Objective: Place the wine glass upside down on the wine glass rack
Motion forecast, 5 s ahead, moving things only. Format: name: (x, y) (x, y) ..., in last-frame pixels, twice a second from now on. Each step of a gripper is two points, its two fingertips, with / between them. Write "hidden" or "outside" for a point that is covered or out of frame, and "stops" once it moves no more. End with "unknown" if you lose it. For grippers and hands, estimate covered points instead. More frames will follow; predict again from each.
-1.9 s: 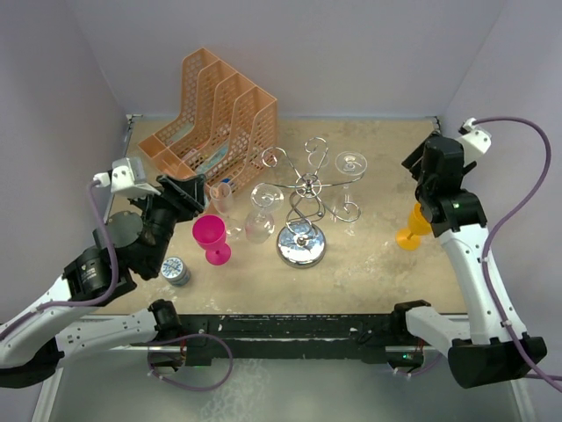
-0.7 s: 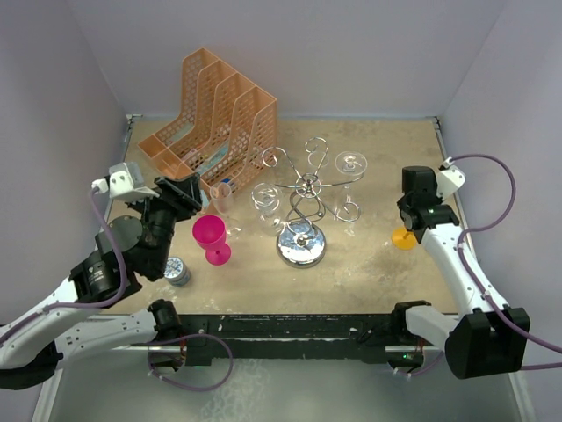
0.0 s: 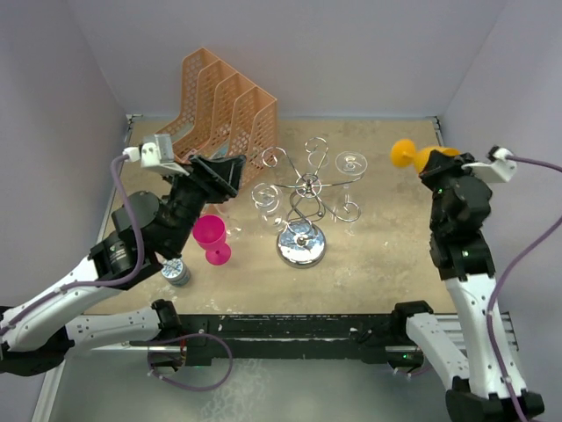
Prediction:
yellow wine glass: (430, 159) (423, 113) (383, 118) (368, 125) (359, 130) (347, 132) (311, 125) (275, 119) (244, 134) (229, 146) (226, 148)
robot's left gripper: (228, 157)/(245, 155) (289, 140)/(304, 140) (316, 123)/(327, 118) (333, 118)/(339, 110) (331, 113)/(332, 109) (332, 108)/(332, 107) (328, 106)/(329, 105) (265, 88)/(267, 88) (239, 108)/(241, 109) (235, 129)/(237, 130) (233, 130)/(236, 131)
robot's right gripper: (435, 151)/(435, 151) (443, 113)/(443, 113) (408, 126)/(408, 126) (396, 140)/(396, 140) (379, 156)/(379, 156) (372, 161)/(372, 161) (369, 172)/(372, 152) (371, 140)/(380, 121) (317, 103)/(325, 94) (264, 104)/(270, 102) (250, 117)/(253, 116)

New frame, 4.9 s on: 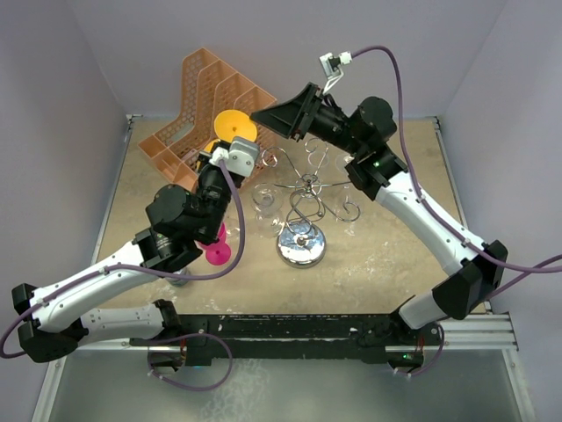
yellow wine glass: (227, 148) (223, 148) (226, 141) (228, 137) (230, 142) (232, 147) (236, 157) (241, 167) (246, 178) (257, 173) (265, 170)
robot's left gripper: (234, 130)/(236, 131) (235, 131)/(237, 132) (220, 146)/(244, 154) (191, 148)/(210, 143) (210, 151)/(227, 146) (222, 147)/(227, 146) (233, 149)/(234, 149) (230, 155)/(230, 154) (237, 165)/(238, 164) (249, 156)/(249, 156) (257, 154)/(257, 154)
robot's right gripper: (251, 116)/(253, 115) (243, 129)/(243, 129) (241, 126)/(241, 126) (236, 131)/(236, 131) (240, 134)/(240, 134) (244, 146)/(244, 146) (249, 149)/(249, 147) (277, 140)/(288, 134) (318, 137)/(333, 131) stops

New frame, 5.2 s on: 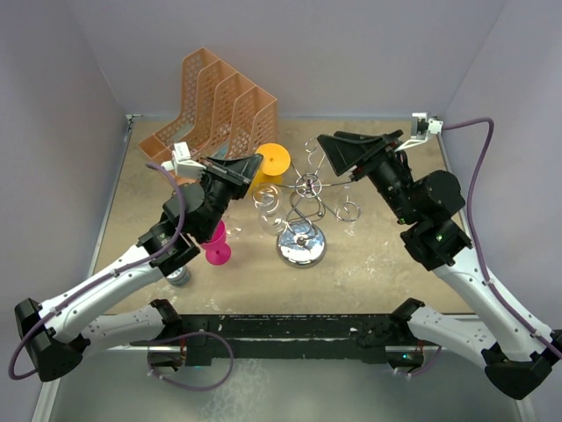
robot's left gripper: (259, 155)/(260, 155) (269, 153)/(269, 153) (263, 145)/(263, 144) (258, 142)/(258, 142) (251, 145)/(251, 145) (251, 158)/(252, 157) (241, 166)/(247, 160) (208, 182)/(223, 176) (203, 229)/(220, 225) (219, 233)/(226, 232) (219, 233)/(220, 233)
robot's right gripper: (321, 135)/(336, 131) (321, 137)/(336, 134) (326, 139)/(340, 135) (326, 139)/(340, 135) (325, 142)/(339, 138) (326, 143)/(340, 139) (328, 143)/(342, 140) (333, 143)/(346, 140) (331, 144)/(345, 142) (335, 145)/(349, 143) (337, 145)/(351, 144)

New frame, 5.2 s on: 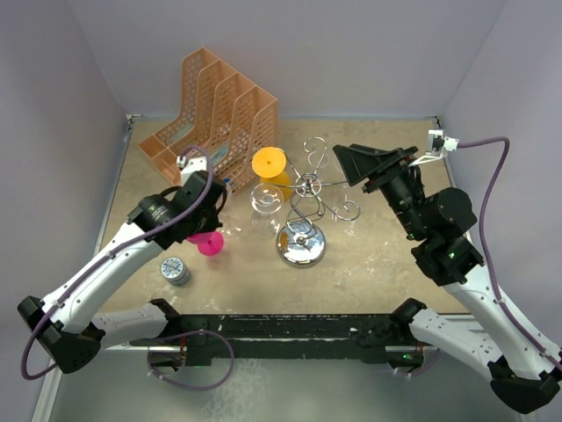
pink wine glass: (203, 231) (182, 182) (186, 141) (226, 113) (258, 110) (289, 108) (311, 107) (317, 107) (324, 107) (376, 111) (423, 139)
robot's left gripper: (211, 220)/(212, 220) (177, 160)/(178, 160) (180, 142)/(181, 142) (228, 110)/(229, 110) (261, 101)/(262, 101) (281, 105)/(282, 105) (289, 112)/(289, 112) (296, 117)/(296, 117) (302, 123)/(302, 123) (306, 131)/(311, 135) (323, 129)/(328, 132)
robot's right gripper: (337, 145)/(352, 144) (338, 144)/(352, 143) (331, 145)/(346, 142) (325, 141)/(336, 137) (317, 125)/(319, 131) (328, 103)/(323, 110) (331, 91)/(327, 95) (344, 89)/(342, 89) (350, 85)/(349, 86) (407, 89)/(407, 89) (447, 112)/(448, 112)

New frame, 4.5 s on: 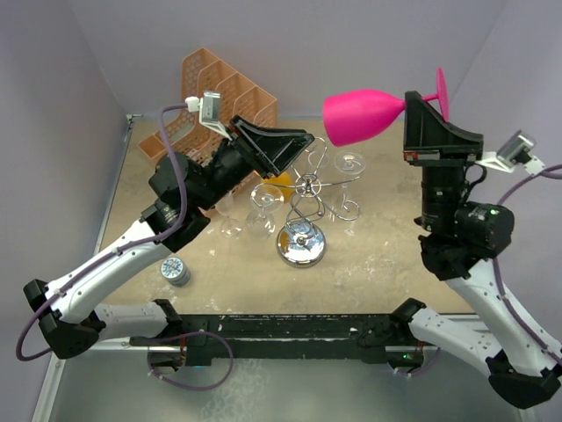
pink wine glass: (379, 112) (426, 140) (402, 179) (394, 183) (388, 186) (390, 178) (390, 177) (376, 183) (361, 189) (351, 197) (346, 204)
robot's left gripper: (306, 131)/(312, 135) (325, 129)/(330, 132) (353, 138)/(355, 137) (374, 156)/(376, 152) (383, 164)/(383, 163) (382, 161)/(382, 160) (382, 155)/(383, 155) (371, 164)/(372, 163) (360, 169)/(361, 169) (350, 176)/(350, 176) (346, 179)/(346, 179)
robot's right gripper: (413, 90)/(413, 90) (445, 116)/(445, 116) (404, 158)/(405, 158) (391, 167)/(392, 167) (384, 168)/(385, 168) (373, 182)/(398, 167) (406, 182)/(437, 165) (433, 175)/(464, 159) (432, 167)/(461, 154) (422, 160)/(451, 149) (421, 159)/(449, 148)

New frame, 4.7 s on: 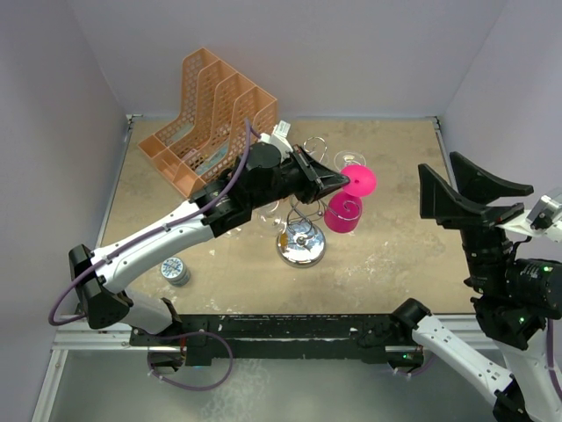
pink wine glass: (348, 201) (345, 206) (342, 210) (333, 218) (339, 226) (341, 226) stops
robot's left gripper: (347, 180)/(348, 180) (342, 179)/(342, 178) (336, 189)/(336, 188) (331, 195)/(332, 194) (343, 207)/(343, 206) (349, 193)/(350, 193) (335, 192)/(340, 190) (331, 179)/(340, 176) (302, 152)/(314, 151) (263, 148)/(278, 147) (248, 157)/(263, 157)
robot's right gripper: (422, 160)/(450, 149) (421, 159)/(449, 148) (419, 159)/(447, 148) (419, 159)/(446, 148) (414, 160)/(441, 149) (413, 159)/(439, 149) (413, 159)/(439, 150) (394, 156)/(420, 148) (352, 116)/(382, 118) (381, 110)/(407, 116) (346, 135)/(365, 134)

